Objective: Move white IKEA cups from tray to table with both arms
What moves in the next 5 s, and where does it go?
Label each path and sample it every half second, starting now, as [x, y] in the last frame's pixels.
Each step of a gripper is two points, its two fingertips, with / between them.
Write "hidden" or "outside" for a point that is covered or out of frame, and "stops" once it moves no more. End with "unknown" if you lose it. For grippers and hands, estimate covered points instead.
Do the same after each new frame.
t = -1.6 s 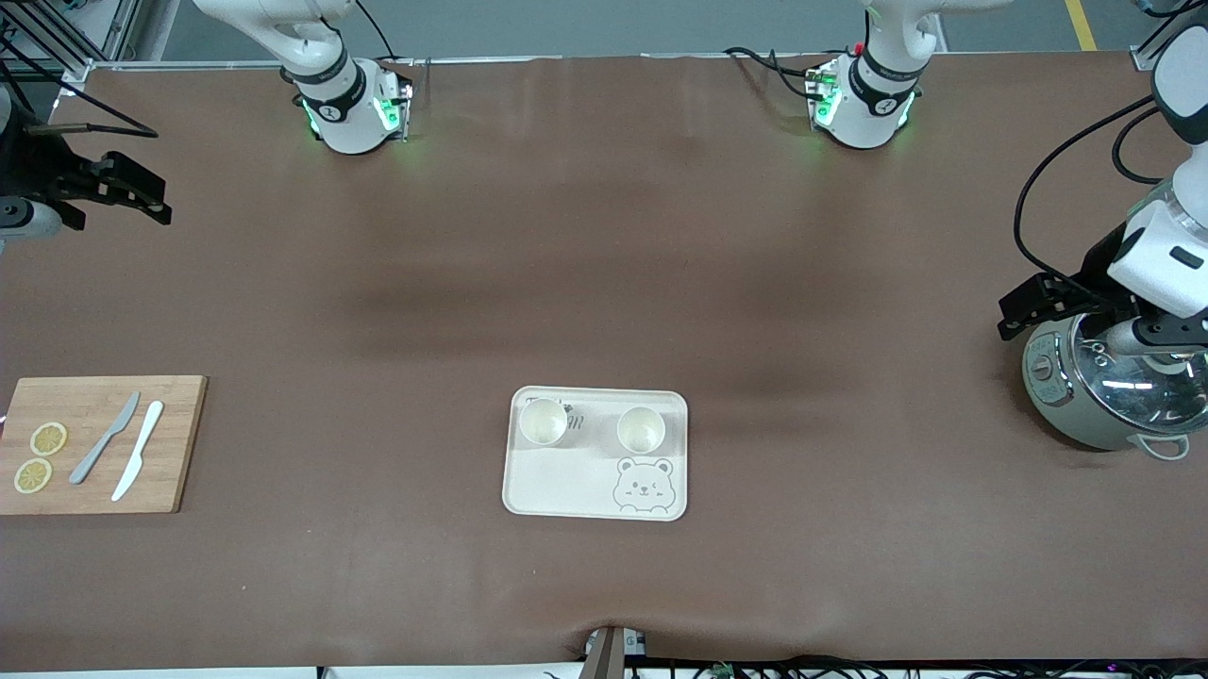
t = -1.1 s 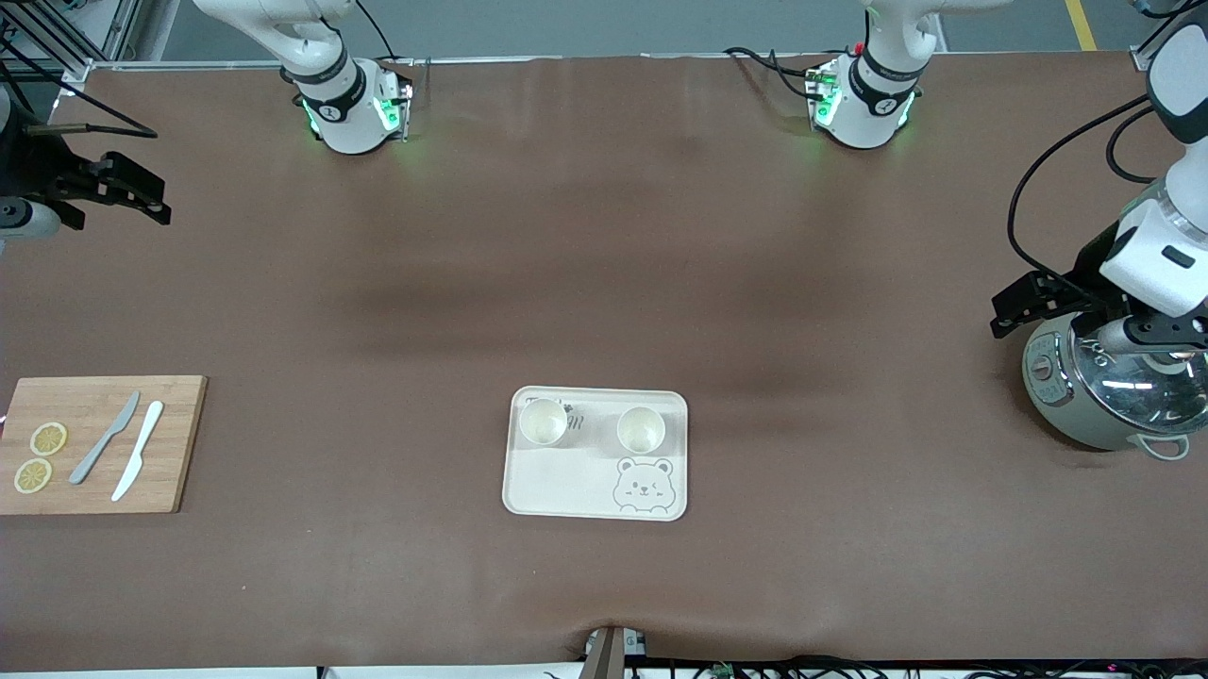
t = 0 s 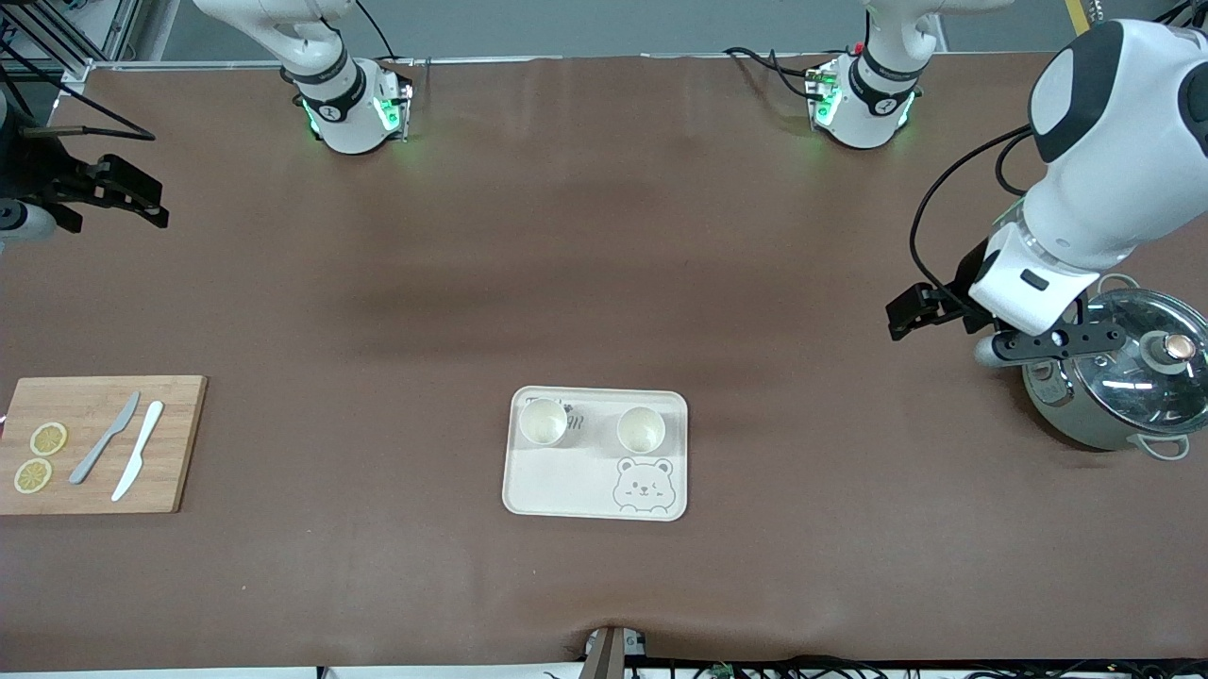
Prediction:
robot's left gripper: [895, 334]/[963, 328] [805, 356]/[870, 346] [744, 392]/[805, 380] [671, 397]/[727, 383] [662, 397]/[718, 382] [653, 413]/[707, 399] [635, 415]/[688, 406] [647, 433]/[700, 422] [647, 437]/[698, 427] stops
robot's right gripper: [84, 226]/[164, 221] [87, 228]/[167, 222] [88, 228]/[167, 223] [88, 228]/[167, 223] [92, 235]/[171, 229] [93, 237]/[171, 232] [98, 242]/[175, 236] [107, 251]/[182, 245] [110, 257]/[185, 252] [133, 277]/[204, 271] [155, 292]/[224, 288]

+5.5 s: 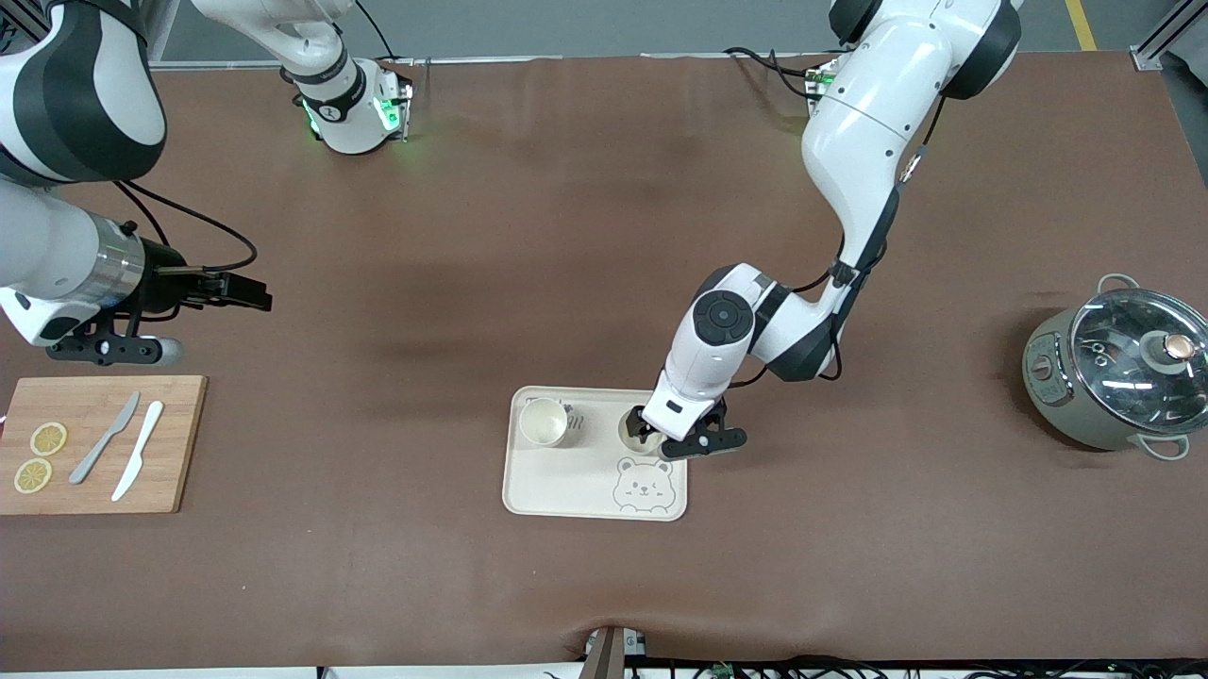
white cup: [642, 430] [644, 434] [646, 436] [647, 438] [682, 424] [781, 405] [827, 411] [873, 417] [875, 423] [862, 429] [847, 437]
robot's left gripper: [641, 437]/[691, 429] [656, 438]/[673, 435] [661, 438]/[663, 438] [658, 442]/[660, 441] [696, 422]/[699, 421] [815, 406]/[818, 406] [909, 408]/[911, 408] [903, 417]/[906, 417] [893, 434]/[896, 434] [879, 433]/[881, 433] [863, 442]/[865, 442]
robot's right gripper: [205, 301]/[268, 302] [218, 304]/[280, 306] [250, 314]/[311, 321] [294, 327]/[352, 339] [340, 345]/[395, 362] [390, 361]/[442, 382] [412, 370]/[464, 391] [449, 376]/[498, 398] [465, 382]/[513, 405] [492, 389]/[536, 413] [506, 399]/[536, 420]

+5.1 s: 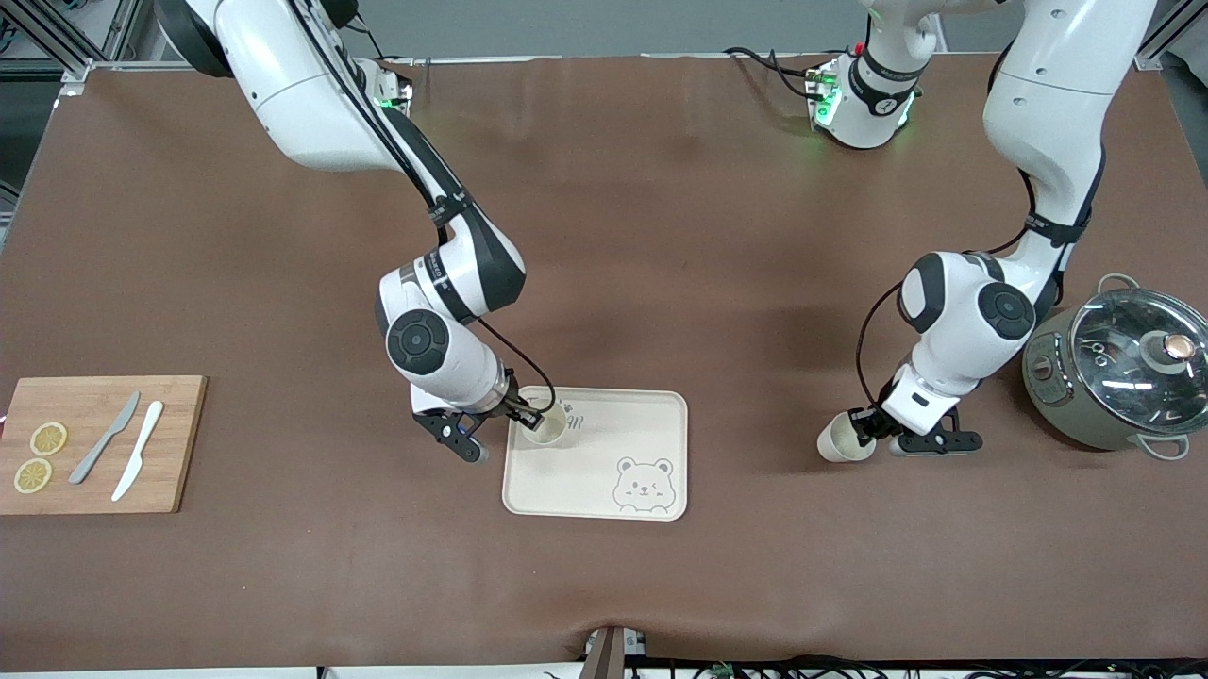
white cup: [546, 422] [546, 422] [545, 422] [537, 419] [503, 413] [445, 409] [429, 390] [379, 373] [335, 365] [292, 356] [286, 354]
robot's left gripper: [862, 442]/[864, 442] [860, 444]/[862, 444] [859, 444]/[861, 444] [854, 444]/[870, 445] [846, 446]/[896, 448] [884, 427]/[943, 428] [949, 392]/[1017, 391] [967, 385]/[1037, 382] [991, 389]/[1061, 385] [1002, 388]/[1073, 384] [1014, 389]/[1085, 383]
robot's right gripper: [508, 400]/[535, 420] [523, 407]/[532, 414] [530, 411]/[530, 412] [520, 406]/[522, 406] [498, 407]/[499, 408] [424, 401]/[425, 402] [406, 382]/[407, 382] [353, 367]/[354, 367] [294, 356]/[295, 356] [265, 355]/[266, 355] [255, 355]/[256, 355]

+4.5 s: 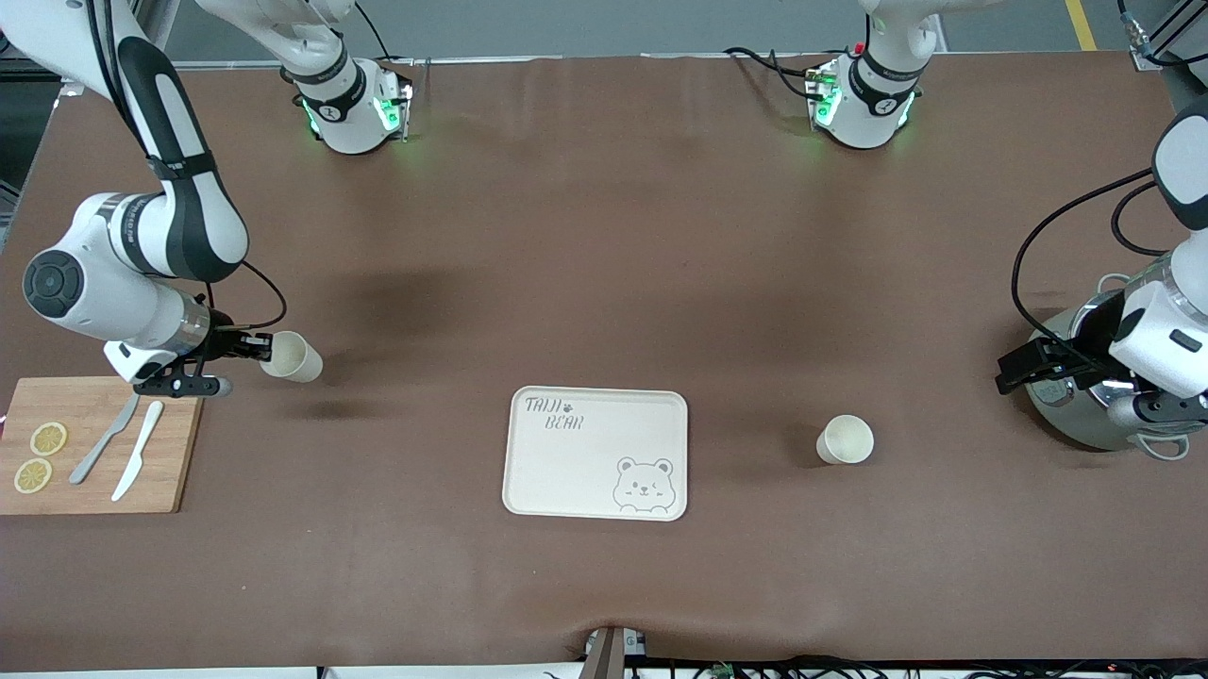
robot's left gripper: [1002, 388]/[1073, 384] [1013, 389]/[1084, 383] [1029, 390]/[1099, 382] [1026, 391]/[1096, 383] [1026, 391]/[1096, 383] [1026, 391]/[1096, 383] [1033, 391]/[1102, 383] [1035, 391]/[1104, 383] [1035, 391]/[1104, 383] [1027, 384]/[1096, 376] [1002, 351]/[1072, 342]
robot's right gripper: [265, 355]/[266, 355] [256, 355]/[257, 355] [255, 353]/[258, 353] [236, 343]/[272, 340] [198, 348]/[248, 342] [148, 366]/[204, 358] [116, 382]/[186, 368] [58, 314]/[139, 299] [76, 244]/[161, 232] [81, 207]/[165, 198] [93, 221]/[173, 213]

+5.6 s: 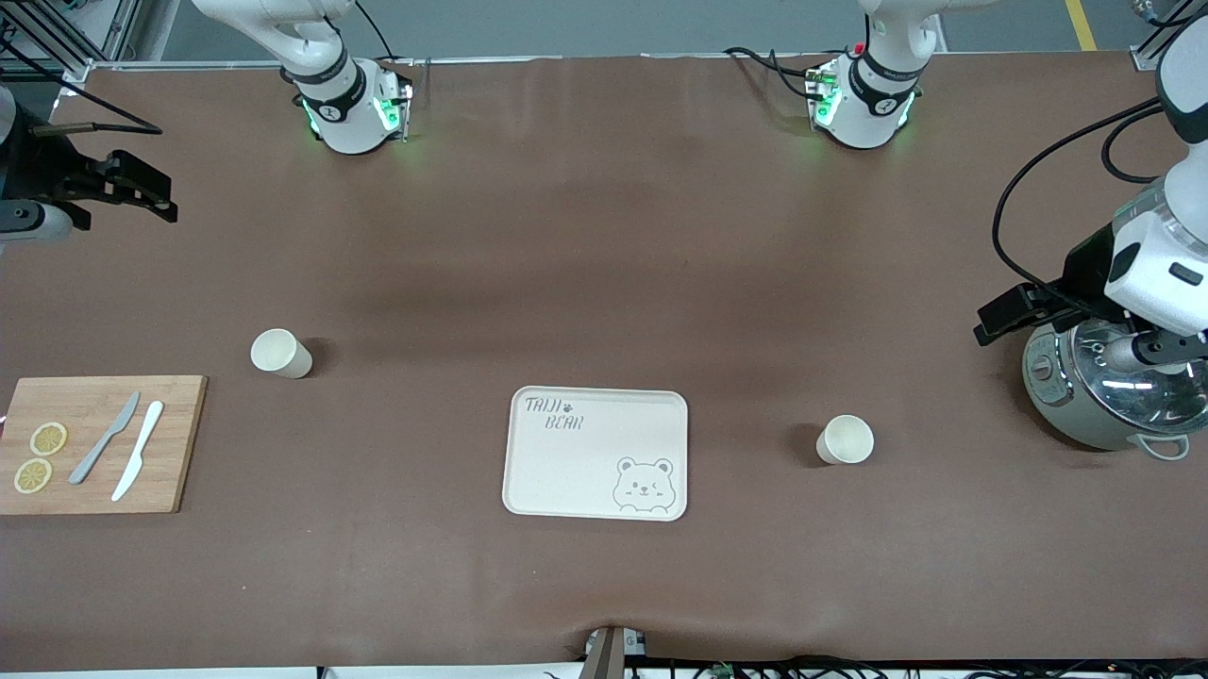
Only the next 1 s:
robot's left gripper: [981, 339]/[1051, 327] [985, 324]/[1059, 312] [996, 313]/[1071, 303]

